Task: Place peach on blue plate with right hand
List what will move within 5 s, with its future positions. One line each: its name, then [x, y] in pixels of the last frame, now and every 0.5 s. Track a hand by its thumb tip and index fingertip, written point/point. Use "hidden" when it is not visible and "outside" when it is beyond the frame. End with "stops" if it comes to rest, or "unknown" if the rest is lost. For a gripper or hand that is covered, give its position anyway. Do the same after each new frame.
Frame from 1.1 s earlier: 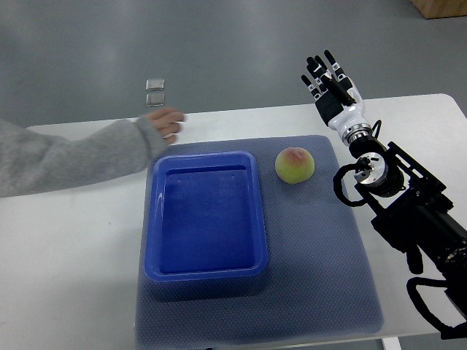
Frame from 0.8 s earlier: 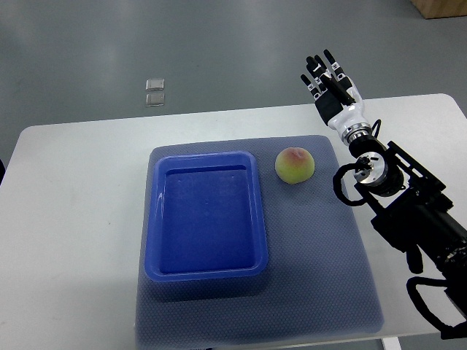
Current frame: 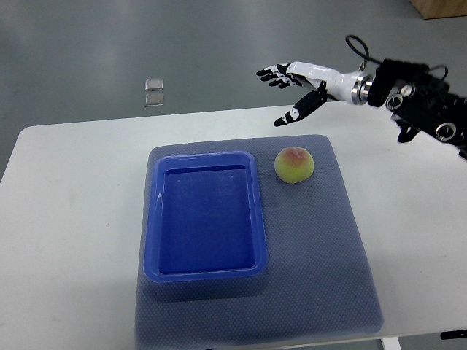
yellow-red peach: [295, 166] [295, 166] [295, 166] [295, 165] [295, 145] [298, 52] [244, 108] [203, 158] [213, 182] [214, 193] [213, 203]
right robot hand, white and black: [277, 124]/[258, 74] [309, 140]/[268, 106] [307, 168]/[271, 136] [302, 181]/[270, 150] [300, 163]/[276, 139] [307, 76]/[271, 48] [252, 129]/[220, 103] [210, 177]/[183, 152] [220, 200]/[194, 177] [220, 205]/[190, 179] [207, 171]/[174, 131]

